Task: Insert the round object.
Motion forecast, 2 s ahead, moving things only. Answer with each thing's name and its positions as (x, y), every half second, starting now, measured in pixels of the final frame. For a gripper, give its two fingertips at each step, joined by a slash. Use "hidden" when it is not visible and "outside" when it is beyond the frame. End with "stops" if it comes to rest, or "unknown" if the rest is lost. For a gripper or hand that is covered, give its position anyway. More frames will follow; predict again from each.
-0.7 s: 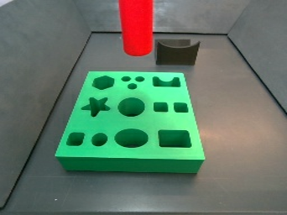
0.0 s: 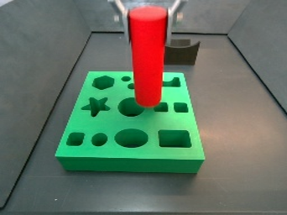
red cylinder: (148, 56) (139, 62) (129, 67) (127, 80) (125, 92)
green board with shaped holes: (132, 123) (132, 123) (132, 123) (128, 124) (125, 126)
robot gripper: (129, 44)/(168, 44) (119, 49)/(157, 50) (109, 55)/(147, 56) (108, 69)/(144, 71) (108, 83)/(142, 86)

